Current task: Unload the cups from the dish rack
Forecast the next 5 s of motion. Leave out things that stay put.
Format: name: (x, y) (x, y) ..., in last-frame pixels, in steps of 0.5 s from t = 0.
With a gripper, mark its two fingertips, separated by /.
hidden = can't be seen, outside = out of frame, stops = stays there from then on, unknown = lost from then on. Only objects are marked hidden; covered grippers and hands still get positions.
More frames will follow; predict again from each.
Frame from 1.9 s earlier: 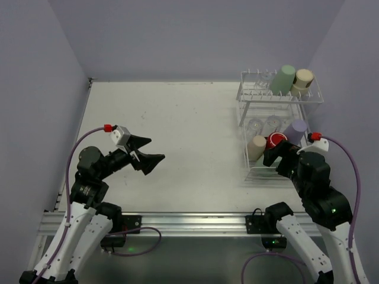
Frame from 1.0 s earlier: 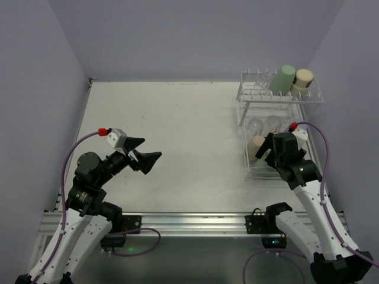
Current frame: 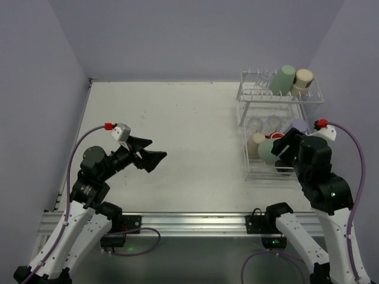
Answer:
light green cup: (271, 150) (246, 143) (216, 137) (187, 132) (136, 111) (119, 117) (113, 119) stops
robot's left gripper: (152, 141)/(166, 152) (170, 143)/(174, 151) (180, 152)/(181, 156) (182, 138)/(182, 138) (142, 108)/(143, 108) (124, 118)/(125, 118) (119, 122)/(121, 122) (110, 117)/(130, 114) (138, 103)/(160, 104) (161, 149)/(177, 157) (160, 145)/(176, 155)
robot's right gripper: (276, 141)/(292, 149) (239, 138)/(249, 140) (205, 138)/(210, 136) (197, 142)/(202, 141) (202, 155)/(215, 153) (205, 164)/(218, 159) (204, 166)/(218, 161) (205, 165)/(219, 160) (223, 150)/(239, 149) (249, 137)/(270, 144) (249, 136)/(267, 142)

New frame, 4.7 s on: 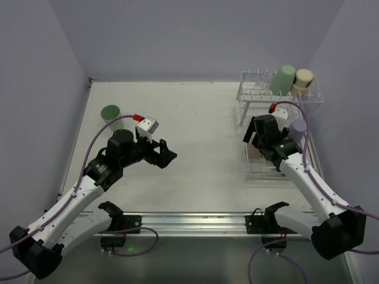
beige cup: (256, 146) (256, 146) (246, 140) (218, 144) (192, 130) (167, 117) (140, 123) stops
robot's left gripper: (160, 144)/(176, 154) (160, 145)/(176, 155) (175, 147)/(186, 156) (199, 153)/(202, 158) (202, 146)/(202, 147) (164, 121)/(165, 121) (148, 128)/(149, 128) (144, 129)/(147, 130) (137, 122)/(152, 125) (150, 108)/(170, 114) (152, 148)/(168, 158)
robot's right gripper: (251, 136)/(271, 142) (250, 136)/(264, 141) (257, 130)/(271, 135) (219, 143)/(225, 143) (210, 149)/(215, 148) (214, 155)/(227, 156) (216, 159)/(229, 157) (216, 160)/(230, 158) (222, 153)/(236, 152) (252, 117)/(264, 119) (281, 72)/(301, 82)

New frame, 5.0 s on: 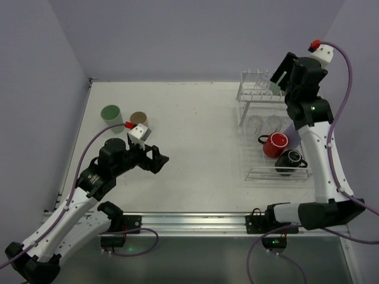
light green cup: (283, 80) (283, 80) (283, 80) hidden hidden (213, 133) (198, 130) (157, 114) (138, 112) (137, 114) (137, 116)
robot's left gripper: (152, 148)/(168, 158) (155, 148)/(170, 159) (155, 148)/(170, 159) (156, 148)/(171, 159) (171, 137)/(181, 146) (197, 141)/(199, 144) (198, 134)/(198, 134) (165, 98)/(166, 98) (143, 116)/(144, 116) (143, 111)/(144, 111) (144, 115)/(146, 115)
robot's right gripper: (281, 71)/(301, 80) (279, 66)/(299, 73) (280, 69)/(295, 74) (286, 59)/(302, 65) (275, 73)/(291, 79) (220, 124)/(225, 124) (208, 134)/(211, 135) (214, 145)/(225, 144) (214, 152)/(228, 151) stops

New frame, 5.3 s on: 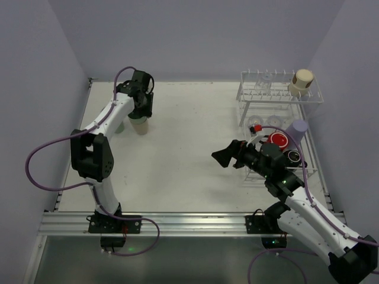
lavender cup: (294, 134) (294, 134) hidden hidden hidden hidden (298, 120) (243, 131) (207, 146) (187, 124) (153, 100)
robot's left gripper: (142, 116)/(148, 117) (139, 99)/(157, 100) (158, 141)/(172, 152) (151, 140)/(167, 155) (152, 143)/(168, 159) (152, 142)/(168, 158) (155, 143)/(171, 156) (174, 147)/(186, 155) (188, 151)/(194, 153) (191, 141)/(192, 141) (151, 90)/(151, 90)
robot's right gripper: (213, 153)/(227, 151) (219, 147)/(235, 146) (272, 126)/(291, 138) (291, 125)/(308, 141) (290, 121)/(307, 135) (295, 121)/(308, 132) (303, 111)/(316, 123) (247, 126)/(255, 129) (211, 140)/(214, 140) (201, 144)/(204, 144) (204, 148)/(217, 146)

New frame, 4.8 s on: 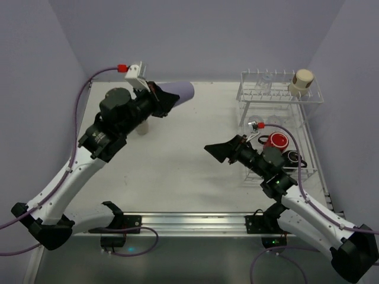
lavender cup: (175, 95) (128, 106) (112, 106) (109, 105) (109, 107) (109, 109) (110, 113) stops
robot's left gripper: (176, 95)/(177, 95) (133, 105)/(134, 105) (119, 99)/(120, 99) (115, 100)/(116, 100) (112, 101)/(113, 101) (114, 105)/(115, 105) (111, 108)/(121, 107) (119, 92)/(136, 90) (156, 136)/(170, 145) (155, 146)/(169, 162) (153, 148)/(168, 163)
robot's right gripper: (205, 146)/(213, 145) (204, 156)/(217, 153) (205, 157)/(217, 153) (203, 160)/(215, 156) (202, 160)/(215, 157) (202, 160)/(215, 157) (202, 160)/(215, 157) (208, 155)/(222, 151) (252, 135)/(272, 143) (287, 144)/(307, 159) (285, 149)/(305, 163)

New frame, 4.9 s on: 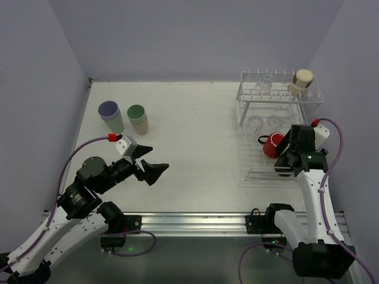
black mug: (289, 162) (287, 162) (286, 162) (284, 151) (250, 145) (224, 147) (195, 130) (171, 117) (166, 122) (166, 121) hidden
robot's left gripper: (153, 148)/(168, 164) (150, 147)/(166, 162) (150, 147)/(166, 162) (157, 149)/(172, 163) (187, 153)/(196, 161) (208, 155)/(211, 159) (212, 144)/(212, 144) (173, 122)/(174, 122) (171, 125)/(172, 125) (168, 120)/(179, 124) (178, 108)/(194, 115)
robot's right gripper: (285, 149)/(305, 163) (280, 152)/(299, 164) (281, 153)/(297, 164) (285, 141)/(302, 154) (253, 137)/(266, 143) (222, 147)/(228, 149) (217, 144)/(224, 145) (219, 152)/(232, 152) (220, 153)/(233, 153) (223, 147)/(238, 149) (249, 130)/(268, 137)

